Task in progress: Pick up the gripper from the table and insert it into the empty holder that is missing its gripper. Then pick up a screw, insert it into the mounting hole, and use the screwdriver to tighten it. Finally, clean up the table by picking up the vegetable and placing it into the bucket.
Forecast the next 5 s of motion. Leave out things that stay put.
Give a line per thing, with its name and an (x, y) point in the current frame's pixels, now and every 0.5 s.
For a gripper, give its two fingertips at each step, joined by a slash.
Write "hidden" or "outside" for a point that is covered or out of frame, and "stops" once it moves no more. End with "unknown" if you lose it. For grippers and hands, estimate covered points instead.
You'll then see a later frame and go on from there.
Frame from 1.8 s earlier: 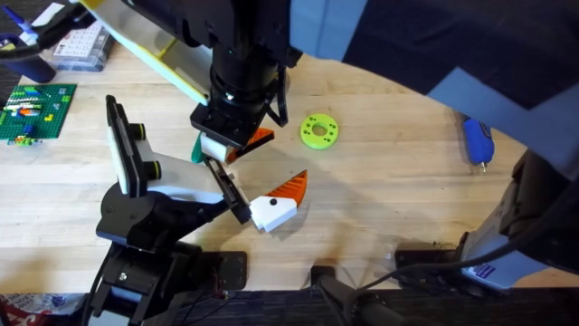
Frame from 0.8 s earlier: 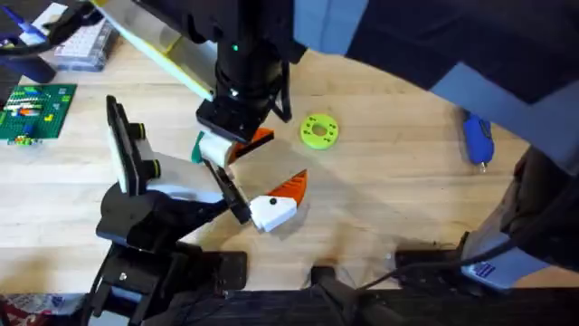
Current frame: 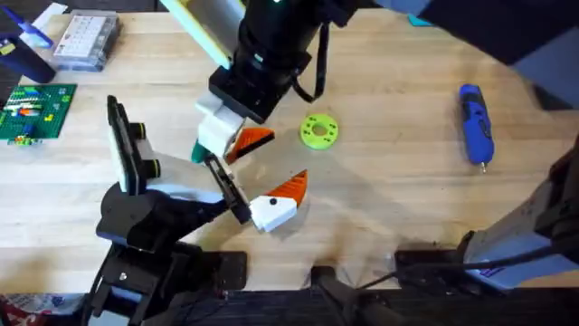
robot's right gripper: (222, 140)/(258, 96) (227, 129)/(263, 94) (220, 140)/(248, 117) (224, 140)/(240, 126) (226, 144)/(236, 135) (227, 140)/(232, 135) (230, 138)/(230, 138) (234, 132)/(234, 132) (242, 108)/(242, 108) (237, 95)/(237, 95) (229, 128)/(229, 128)

